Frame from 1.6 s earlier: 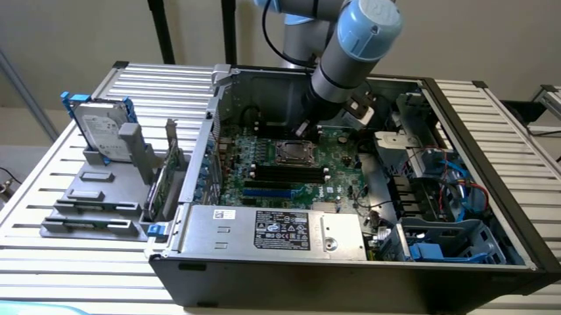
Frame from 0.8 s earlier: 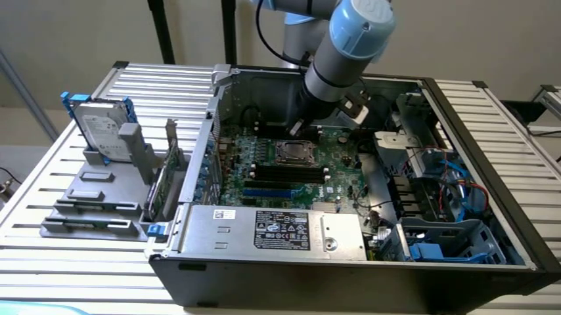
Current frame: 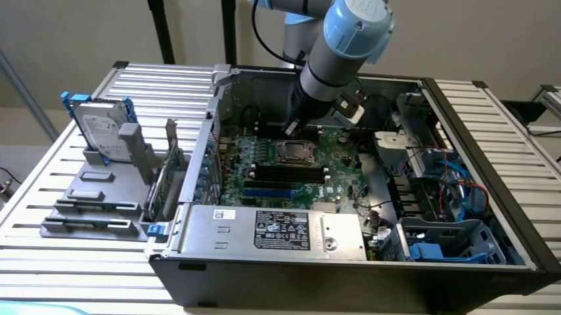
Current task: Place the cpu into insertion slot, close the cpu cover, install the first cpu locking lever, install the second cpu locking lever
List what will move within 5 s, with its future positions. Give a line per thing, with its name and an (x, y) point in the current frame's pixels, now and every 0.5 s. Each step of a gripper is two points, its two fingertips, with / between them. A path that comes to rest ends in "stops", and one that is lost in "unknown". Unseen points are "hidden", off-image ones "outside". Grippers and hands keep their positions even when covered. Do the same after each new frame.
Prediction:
gripper: (292, 137)/(292, 137) (292, 136)/(292, 136) (292, 136)/(292, 136) (292, 136)/(292, 135) (292, 135)/(292, 135) (292, 138)/(292, 138) (292, 140)/(293, 140) (293, 141)/(293, 141) (293, 143)/(294, 143) (292, 146)/(293, 146) (290, 149)/(290, 149)

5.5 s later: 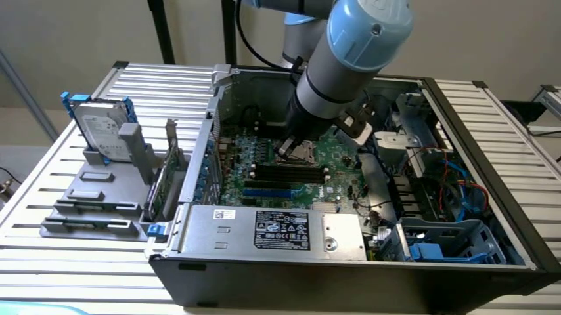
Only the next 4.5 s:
gripper: (287, 151)/(287, 150) (283, 150)/(283, 150) (281, 150)/(281, 150) (280, 151)/(280, 151) (277, 154)/(278, 153) stops

